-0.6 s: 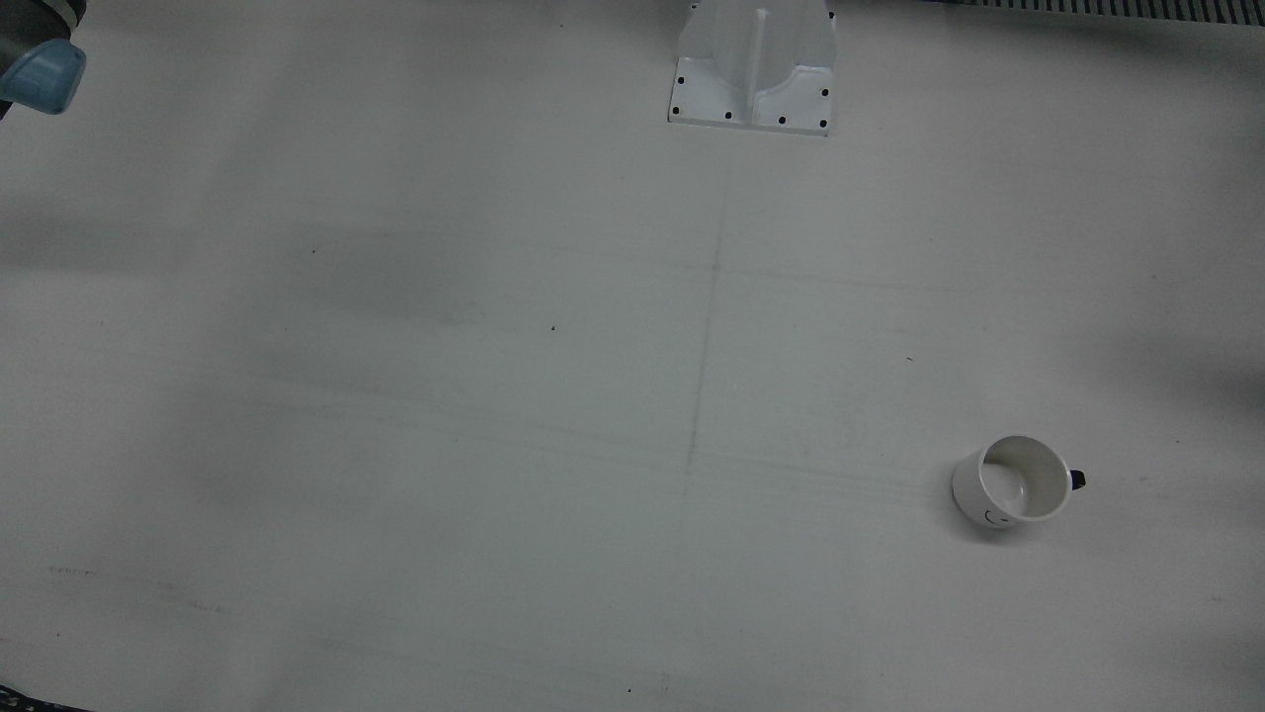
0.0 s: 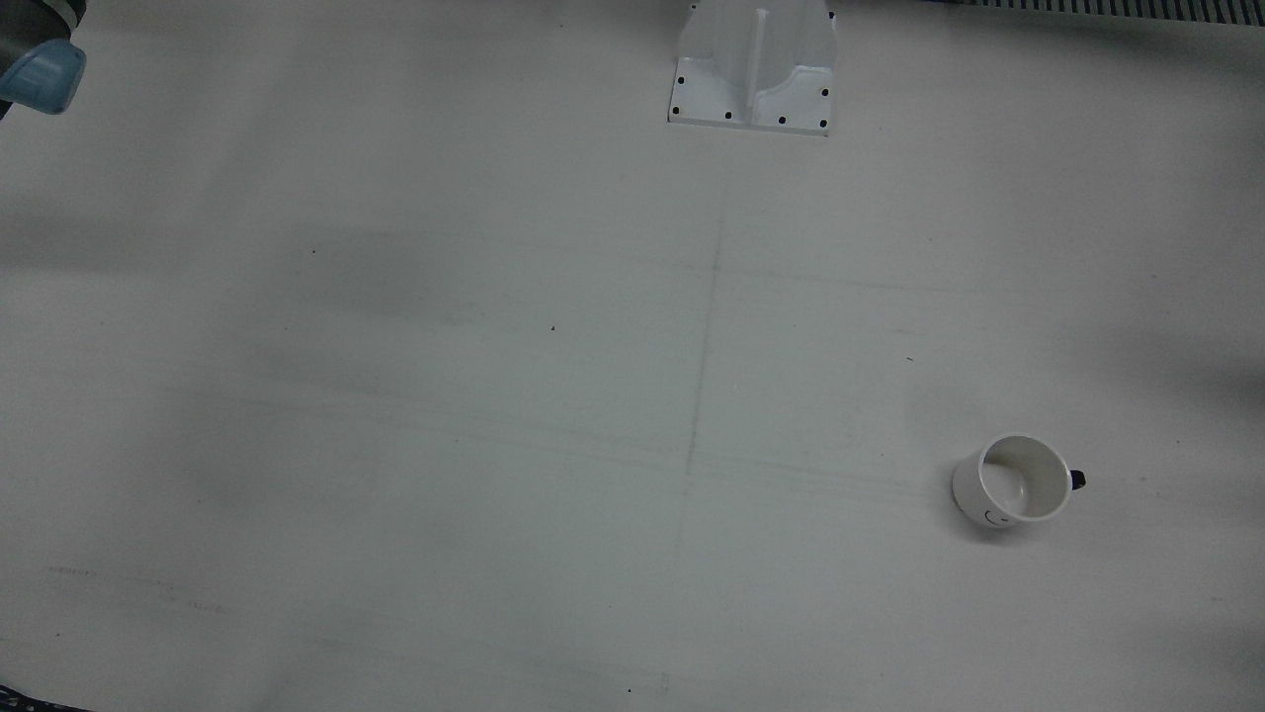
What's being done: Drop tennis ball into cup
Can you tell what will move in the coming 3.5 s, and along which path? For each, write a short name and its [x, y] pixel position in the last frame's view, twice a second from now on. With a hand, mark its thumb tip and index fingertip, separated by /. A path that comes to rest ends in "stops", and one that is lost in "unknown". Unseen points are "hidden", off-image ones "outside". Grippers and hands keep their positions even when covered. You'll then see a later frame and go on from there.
yellow tennis ball: hidden hidden [1226, 440] [1145, 434] [1115, 437] [1084, 443] [1048, 465] [1013, 487]
five-fingered robot hand: outside outside [1147, 396]/[1156, 433] [1073, 389]/[1076, 424] [1048, 394]/[1048, 427] [1028, 398]/[1027, 440] [1032, 400]/[1031, 493] [1035, 401]/[1035, 545]

